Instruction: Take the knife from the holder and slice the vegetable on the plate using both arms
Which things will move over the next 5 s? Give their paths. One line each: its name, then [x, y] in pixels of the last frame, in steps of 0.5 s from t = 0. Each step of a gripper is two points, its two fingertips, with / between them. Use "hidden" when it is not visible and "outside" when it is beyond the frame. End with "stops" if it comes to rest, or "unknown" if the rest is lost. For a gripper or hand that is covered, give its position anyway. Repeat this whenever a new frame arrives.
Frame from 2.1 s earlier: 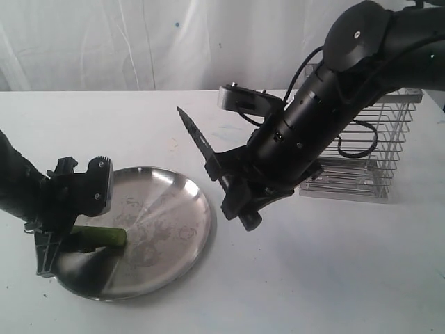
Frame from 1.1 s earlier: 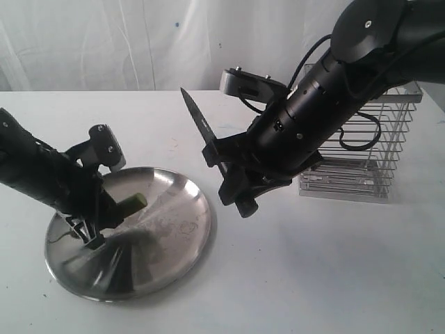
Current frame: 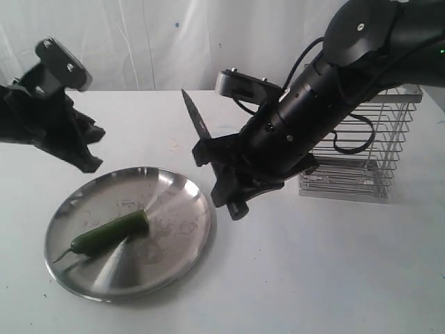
black knife: [212, 155] [149, 243] [148, 248] [151, 247] [151, 244] stops
left gripper: [97, 167]/[104, 133] [88, 162]/[96, 143] [109, 168]/[116, 153] [132, 173]/[137, 164] [144, 176]/[148, 169] [145, 177]/[149, 170] [146, 177]/[150, 170] [145, 177]/[148, 170] [144, 183]/[147, 176] [144, 199]/[147, 189] [139, 211]/[143, 200]
right gripper: [217, 202]/[233, 197] [150, 289]/[166, 286] [149, 295]/[165, 292] [153, 295]/[169, 291] [153, 292]/[169, 289] [150, 290]/[166, 287] [148, 291]/[164, 288] [149, 293]/[165, 289] stops

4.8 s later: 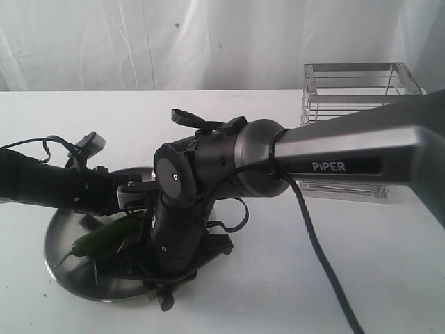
black knife: [149, 243] [151, 244] [152, 244] [152, 244] [152, 244] [155, 248] [163, 259] [162, 259] [154, 244] [147, 250] [145, 251]
left gripper: [139, 211]/[143, 200] [140, 211]/[143, 200] [141, 203]/[144, 194] [131, 208]/[135, 198] [129, 195]/[133, 183] [131, 198]/[135, 188] [135, 205]/[139, 197] [135, 196]/[137, 187] [125, 152]/[127, 142] [125, 156]/[126, 147] [135, 177]/[137, 169]
right gripper: [151, 294]/[166, 290] [154, 295]/[170, 291] [154, 295]/[170, 291] [154, 295]/[170, 291] [154, 295]/[170, 291] [159, 301]/[175, 296] [170, 315]/[186, 311] [170, 315]/[186, 310] [158, 297]/[174, 292] [151, 302]/[167, 297] [148, 303]/[165, 299]

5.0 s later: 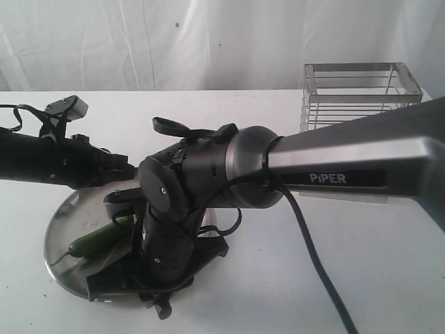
black knife: [145, 251] [145, 251] [146, 252] [147, 257] [147, 257] [147, 257] [147, 257] [147, 257] [154, 270] stops
left gripper: [135, 177]/[137, 169] [136, 198]/[138, 188] [129, 212]/[133, 202] [129, 212]/[133, 202] [129, 209]/[133, 199] [128, 203]/[131, 193] [121, 214]/[124, 200] [122, 214]/[125, 200] [123, 213]/[127, 201] [122, 177]/[123, 169] [138, 202]/[139, 193]
right gripper: [148, 303]/[165, 299] [148, 303]/[165, 299] [149, 305]/[165, 301] [151, 311]/[167, 306] [151, 312]/[167, 307] [151, 312]/[167, 307] [151, 312]/[167, 307] [151, 312]/[167, 307] [160, 327]/[177, 322] stops

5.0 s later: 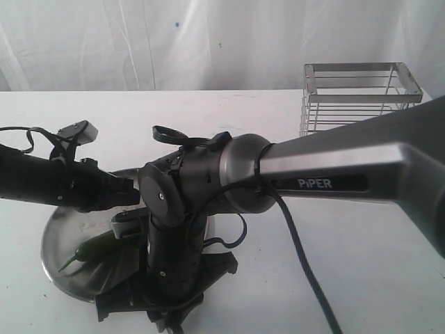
black knife: [154, 270] [154, 270] [154, 275] [155, 282] [156, 280] [158, 274] [163, 266] [155, 247] [146, 225] [141, 217] [157, 209]
green cucumber: [110, 242] [108, 240] [107, 240] [105, 240] [104, 240] [104, 240] [103, 239] [100, 240] stops
left gripper: [138, 202]/[139, 193] [138, 214]/[141, 206] [138, 215]/[140, 207] [135, 212]/[138, 203] [134, 202]/[136, 194] [134, 200]/[136, 192] [134, 195]/[136, 186] [128, 175]/[130, 166] [119, 161]/[122, 151] [103, 167]/[111, 157] [97, 170]/[107, 160]
right gripper: [160, 327]/[177, 322] [160, 327]/[177, 322] [161, 330]/[178, 327] [163, 333]/[179, 333] [164, 333]/[180, 333] [167, 333]/[183, 330] [171, 327]/[187, 322] [162, 301]/[178, 297] [151, 268]/[166, 265] [139, 257]/[154, 255] [156, 247]/[171, 244]

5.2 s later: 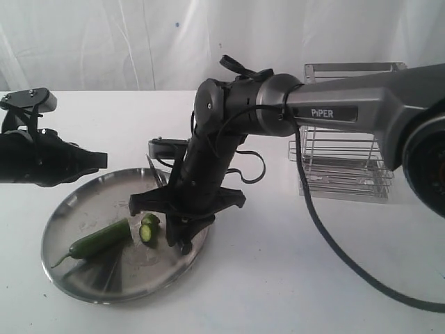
black knife: [168, 206] [171, 213] [162, 223] [155, 227] stops
cucumber end piece: [151, 222] [151, 222] [146, 217] [142, 212] stops
left gripper: [98, 170]/[107, 160] [98, 171]/[107, 162] [98, 158]/[105, 149] [66, 117]/[71, 109] outside outside outside outside outside outside outside
right gripper: [171, 244]/[186, 240] [174, 243]/[194, 239] [184, 197]/[201, 195] [257, 95]/[268, 95] outside outside outside outside outside outside outside

